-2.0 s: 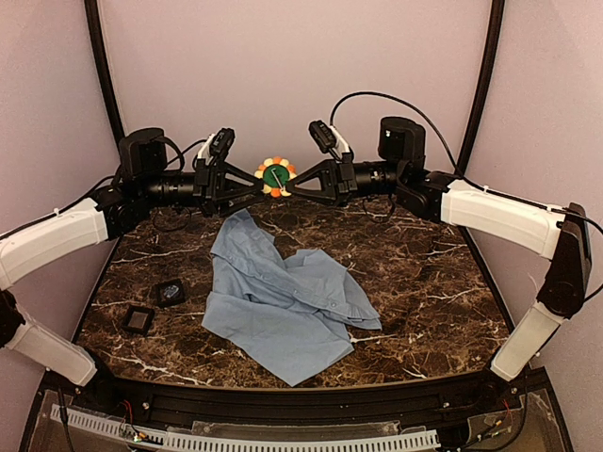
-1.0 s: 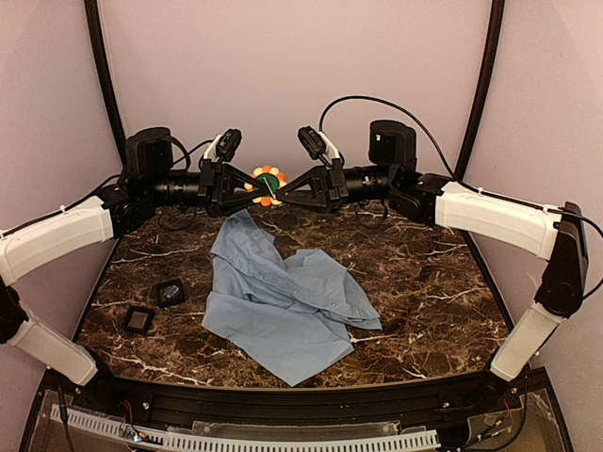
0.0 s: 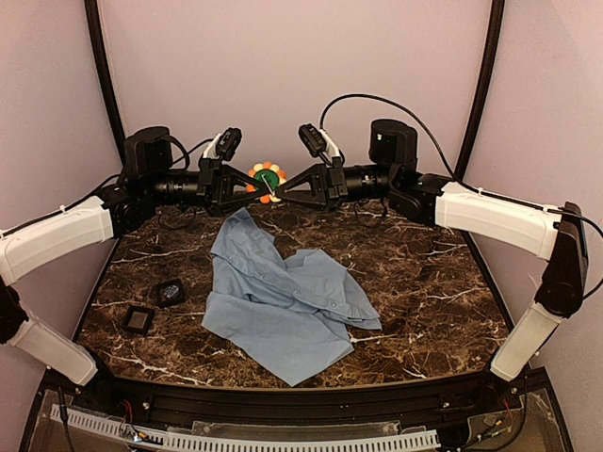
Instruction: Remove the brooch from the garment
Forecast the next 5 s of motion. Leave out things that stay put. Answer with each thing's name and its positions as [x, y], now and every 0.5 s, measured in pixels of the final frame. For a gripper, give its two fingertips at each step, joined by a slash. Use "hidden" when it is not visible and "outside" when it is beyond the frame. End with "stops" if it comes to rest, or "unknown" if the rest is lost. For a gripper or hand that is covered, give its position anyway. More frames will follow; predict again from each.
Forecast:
orange and yellow flower brooch: [267, 183] [267, 185] [266, 189] [265, 189] [263, 190] [263, 192] [263, 193] [261, 194] [260, 195] [260, 198] [260, 200]
left gripper: [269, 190]/[268, 191] [269, 190]/[268, 192] [267, 196]/[266, 197] [266, 196]/[265, 197] [264, 198]/[263, 199] [263, 199]/[262, 200] [262, 201]/[261, 202] [261, 201]/[260, 202] [261, 202]/[260, 203] [261, 206]/[260, 207] [261, 208]/[260, 209]
right gripper: [275, 191]/[277, 193] [273, 189]/[280, 199] [269, 194]/[276, 200] [265, 195]/[273, 199] [263, 197]/[270, 200] [260, 198]/[268, 201] [258, 200]/[266, 202] [256, 200]/[264, 202] [255, 202]/[263, 204] [255, 205]/[262, 208] [255, 206]/[262, 210]

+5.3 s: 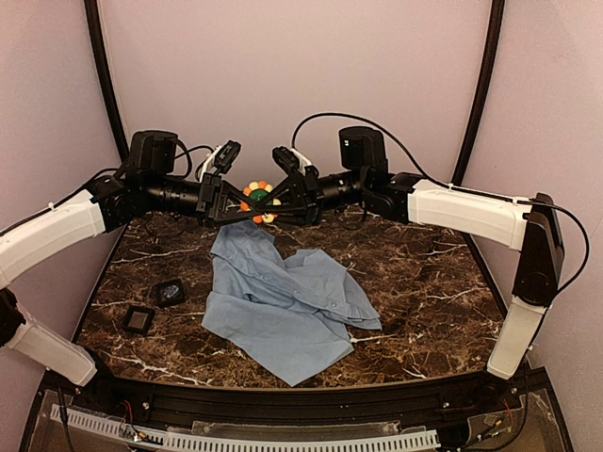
orange and yellow flower brooch: [260, 202] [259, 203] [260, 205] [263, 202] [266, 201] [271, 204] [274, 203] [275, 195] stops
left gripper: [261, 209]/[260, 210] [261, 211]/[260, 212] [264, 213]/[262, 213] [266, 209]/[264, 210] [269, 208]/[267, 209] [274, 211]/[272, 212] [277, 208]/[275, 210] [276, 199]/[274, 204] [276, 197]/[275, 202] [277, 199]/[276, 204] [279, 201]/[277, 205]
right gripper: [255, 207]/[262, 212] [255, 207]/[262, 213] [260, 204]/[267, 213] [267, 196]/[275, 210] [275, 190]/[283, 206] [286, 186]/[291, 201] [287, 187]/[292, 200] [279, 194]/[285, 202] [272, 200]/[280, 204] stops

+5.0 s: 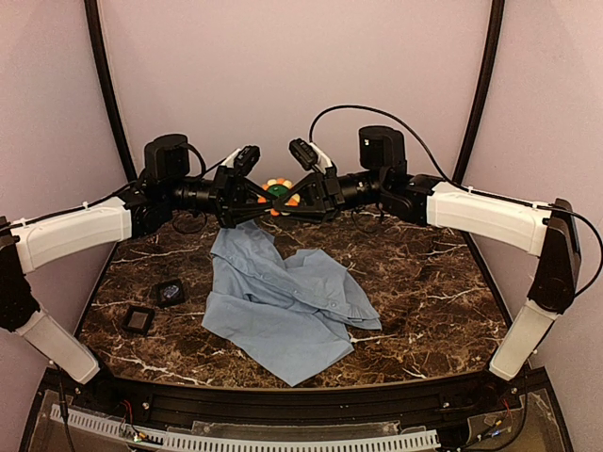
orange and yellow flower brooch: [278, 197] [278, 200] [277, 202] [276, 204] [275, 204] [272, 206] [272, 208] [271, 205] [269, 203] [266, 208] [264, 212]
left gripper: [279, 202]/[277, 205] [278, 204]/[276, 207] [277, 207]/[275, 210] [276, 209]/[274, 211] [275, 210]/[274, 212] [275, 213]/[273, 214] [275, 214]/[273, 215] [273, 210]/[271, 212] [270, 208]/[268, 210] [267, 213]/[265, 215] [265, 219]/[263, 220]
right gripper: [273, 205]/[280, 208] [273, 206]/[279, 210] [272, 208]/[279, 212] [272, 209]/[278, 213] [269, 210]/[277, 214] [274, 200]/[281, 209] [281, 185]/[287, 203] [286, 204]/[290, 210] [285, 228]/[288, 221] [275, 231]/[280, 224] [266, 235]/[272, 228]

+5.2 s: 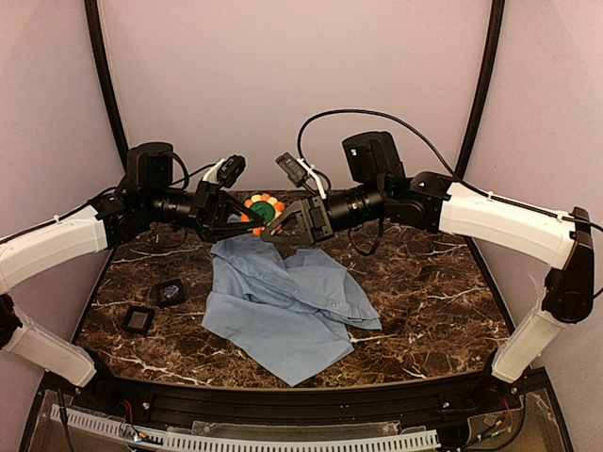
left gripper: [264, 221]/[262, 222] [265, 224]/[263, 226] [266, 226]/[265, 228] [269, 226]/[266, 228] [270, 225]/[268, 226] [270, 225]/[268, 226] [268, 228]/[266, 229] [266, 229]/[264, 230] [265, 231]/[263, 232] stops
right gripper: [261, 236]/[269, 230] [263, 231]/[270, 228] [263, 226]/[271, 227] [264, 221]/[273, 224] [267, 218]/[274, 221] [268, 220]/[274, 222] [268, 224]/[274, 225] [266, 226]/[273, 228] [265, 229]/[272, 230] stops

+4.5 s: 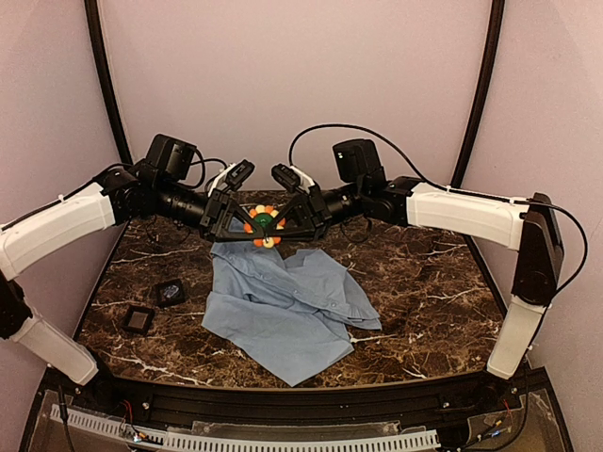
orange and yellow flower brooch: [264, 226] [264, 227] [265, 226] [270, 229] [271, 226] [272, 223] [271, 219] stops
left gripper: [264, 234]/[263, 234] [264, 234]/[263, 234] [265, 234]/[264, 234] [270, 236]/[268, 236] [273, 234]/[270, 235] [273, 230]/[271, 231] [272, 227]/[268, 231] [269, 224]/[263, 230] stops
right gripper: [264, 232]/[270, 233] [263, 232]/[270, 234] [263, 231]/[270, 235] [262, 230]/[271, 236] [282, 204]/[287, 215] [280, 214]/[285, 221] [277, 219]/[282, 223] [277, 217]/[281, 220] [277, 217]/[281, 219] [276, 217]/[281, 219] [281, 198]/[285, 204]

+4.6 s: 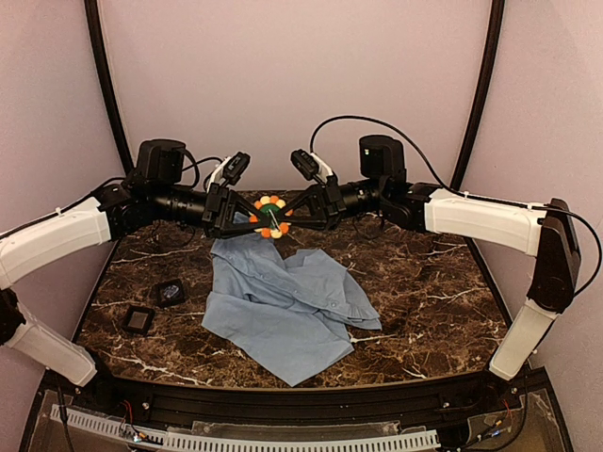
orange and yellow flower brooch: [270, 217] [271, 215] [270, 213] [262, 208] [259, 231] [260, 252] [270, 251] [279, 249] stops
left gripper: [270, 222]/[266, 227] [271, 220]/[268, 223] [271, 218]/[269, 220] [263, 214]/[261, 215] [261, 236]/[259, 237] [262, 258]/[260, 257] [271, 258]/[269, 257] [279, 256]/[277, 255] stops
right gripper: [276, 218]/[281, 219] [282, 192]/[287, 199] [288, 170]/[294, 182] [293, 174]/[311, 186] [286, 213]/[300, 216] [283, 248]/[293, 242] [281, 253]/[290, 238] [278, 257]/[287, 233] [278, 264]/[290, 240] [279, 269]/[293, 247] [278, 266]/[290, 249]

